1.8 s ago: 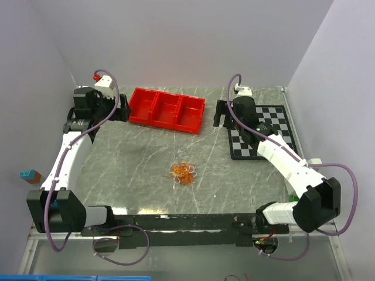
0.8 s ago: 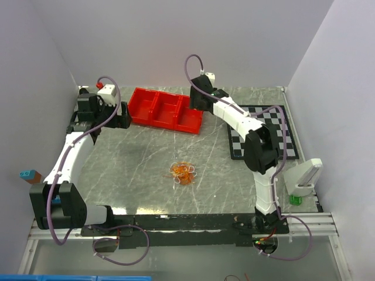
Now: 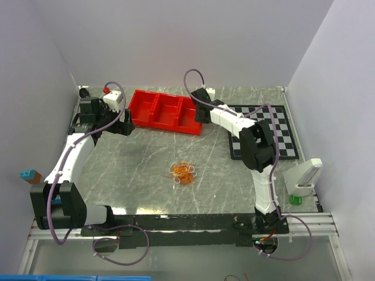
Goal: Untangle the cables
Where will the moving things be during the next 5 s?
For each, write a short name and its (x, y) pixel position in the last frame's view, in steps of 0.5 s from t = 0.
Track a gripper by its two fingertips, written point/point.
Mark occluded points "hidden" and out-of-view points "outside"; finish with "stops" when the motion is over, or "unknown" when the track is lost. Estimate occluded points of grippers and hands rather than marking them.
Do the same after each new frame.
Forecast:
red three-compartment tray: (166, 112) (177, 125) (176, 137) stops
yellow cable: (183, 172) (183, 172) (183, 172) (183, 172) (184, 172) (183, 173) (180, 174) (177, 174) stops
orange cable bundle: (183, 174) (183, 174) (183, 174) (183, 174) (184, 174) (183, 174) (179, 176) (176, 176) stops
robot's left gripper: (118, 122)/(135, 127) (131, 126)/(146, 134) (140, 135)/(154, 145) (157, 155)/(166, 171) (172, 165)/(178, 180) (177, 168)/(177, 169) (172, 171)/(172, 171) (167, 169)/(167, 169) stops
robot's right gripper: (202, 121)/(204, 121) (213, 136)/(215, 137) (214, 146)/(216, 146) (210, 154)/(227, 155) (205, 177)/(217, 176) (195, 176)/(206, 176) (189, 173)/(195, 173) (183, 175)/(193, 174) (186, 179)/(196, 179) (184, 177)/(189, 178) (186, 178)/(186, 178)

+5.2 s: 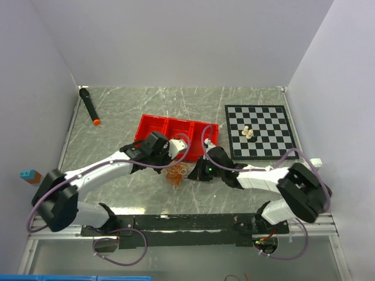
white cable: (180, 172) (179, 161) (192, 158) (204, 160) (206, 160) (207, 161) (210, 160) (220, 152) (245, 147) (289, 143) (310, 144)
white cable: (176, 173) (168, 163) (166, 170) (186, 171) (190, 172) (191, 174) (186, 175) (166, 172) (157, 171) (147, 177) (154, 172)
yellow cable: (175, 174) (168, 161) (169, 167) (192, 165) (196, 165) (197, 166) (195, 168) (183, 171) (178, 171) (182, 170) (187, 171)
orange cable bundle: (174, 176) (167, 163) (164, 174) (181, 174) (184, 174) (184, 175) (177, 176) (150, 177) (137, 178) (134, 180) (134, 174)
robot's left gripper: (166, 166)/(166, 166) (151, 154)/(151, 154) (150, 159)/(150, 159) (138, 161)/(147, 175) (163, 155)/(171, 172) (180, 165)/(186, 181) (179, 175)/(179, 175) (139, 168)/(139, 168) (132, 173)/(132, 173) (128, 176)/(128, 176) (126, 169)/(126, 169)
robot's right gripper: (189, 177)/(189, 177) (207, 165)/(207, 165) (228, 151)/(228, 151) (240, 146)/(240, 146) (232, 147)/(232, 147) (232, 149)/(232, 149) (237, 148)/(237, 148) (258, 137)/(258, 137) (291, 130)/(291, 130) (347, 129)/(347, 129) outside

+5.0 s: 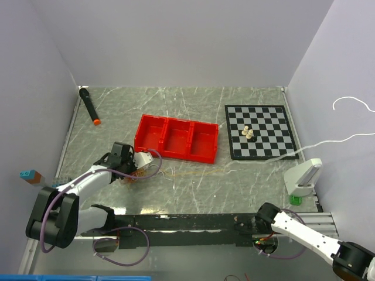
white cable: (311, 143) (305, 145) (361, 169) (290, 123) (238, 102) (221, 108) (217, 107) (216, 97) (216, 100) (204, 97) (204, 101)
yellow cable: (187, 172) (179, 166) (158, 181) (160, 179) stops
robot's left gripper: (126, 169)/(126, 169) (124, 166)/(124, 166) (122, 162)/(122, 162) (130, 160)/(130, 160) (132, 166)/(132, 166) (131, 169)/(131, 169) stops
robot's right gripper: outside outside outside (343, 87)/(343, 87) (258, 72)/(258, 72) (230, 75)/(230, 75) (226, 69)/(226, 69) (229, 58)/(229, 58) (237, 54)/(237, 54) (218, 63)/(218, 63) (218, 70)/(218, 70)

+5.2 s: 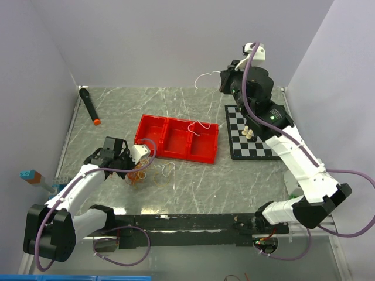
white cable: (208, 104) (222, 102) (214, 111) (208, 120) (206, 128) (206, 135) (202, 135) (202, 137) (203, 140) stops
robot's right gripper: (223, 72)/(223, 72) (241, 72)/(241, 72) (230, 79)/(230, 79) (220, 95)/(220, 95) (218, 117)/(218, 117) (222, 135)/(222, 135) (209, 134)/(209, 134) (206, 140)/(206, 140) (197, 138)/(211, 139) (193, 143)/(206, 143) (176, 167)/(187, 165)

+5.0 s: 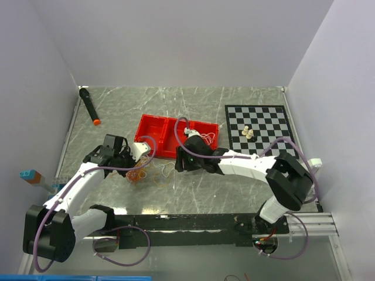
white cable: (157, 168) (157, 168) (157, 168) (156, 167) (158, 165) (165, 159) (204, 149) (263, 132) (268, 128) (224, 118) (200, 116)
yellow cable: (161, 178) (161, 178) (161, 178) (161, 178) (161, 178) (158, 178) (176, 177) (242, 169) (260, 187) (207, 175) (189, 171)
orange cable bundle: (135, 174) (135, 174) (135, 174) (135, 175) (135, 175) (136, 175) (138, 174) (137, 175) (139, 172) (141, 168) (141, 168)
robot's left gripper: (132, 168)/(132, 168) (132, 168)/(132, 168) (131, 170)/(131, 170) (131, 170)/(131, 170) (131, 170)/(131, 170) (130, 169)/(130, 169) (129, 170)/(129, 170) (128, 172)/(128, 172) (130, 170)/(130, 170) (137, 164)/(138, 166) (146, 157)/(154, 171)
robot's right gripper: (176, 167)/(187, 165) (170, 169)/(179, 169) (171, 167)/(176, 167) (168, 163)/(174, 163) (172, 165)/(172, 165) (188, 150)/(188, 150) (237, 130)/(237, 130) (292, 108)/(292, 108) (285, 96)/(285, 96) (250, 66)/(250, 66) (209, 72)/(209, 72)

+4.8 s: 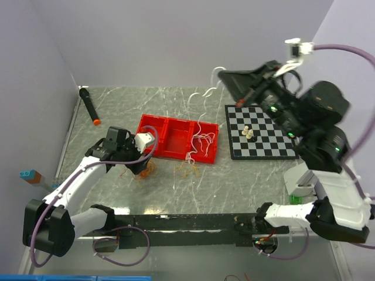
white cable: (200, 115) (200, 117) (211, 117) (214, 122) (228, 117) (249, 105) (287, 109) (326, 125) (289, 110) (250, 105) (225, 94)
yellow cable: (187, 170) (191, 173) (198, 174) (202, 176) (187, 158) (159, 125) (128, 109) (122, 106) (142, 116) (161, 124) (158, 126)
robot's left gripper: (138, 156)/(147, 168) (168, 168)/(173, 184) (182, 163)/(189, 177) (186, 166)/(192, 177) (191, 168)/(192, 170) (176, 156)/(176, 156) (112, 101)/(112, 101) (110, 104)/(110, 104) (138, 109)/(138, 109) (151, 115)/(151, 115) (148, 127)/(148, 127)
robot's right gripper: (220, 71)/(220, 71) (214, 73)/(214, 73) (227, 76)/(227, 76) (235, 86)/(235, 86) (236, 95)/(236, 95) (270, 91)/(270, 91) (335, 93)/(335, 93) outside (328, 62)/(328, 62) (267, 50)/(267, 50) (232, 49)/(232, 49)

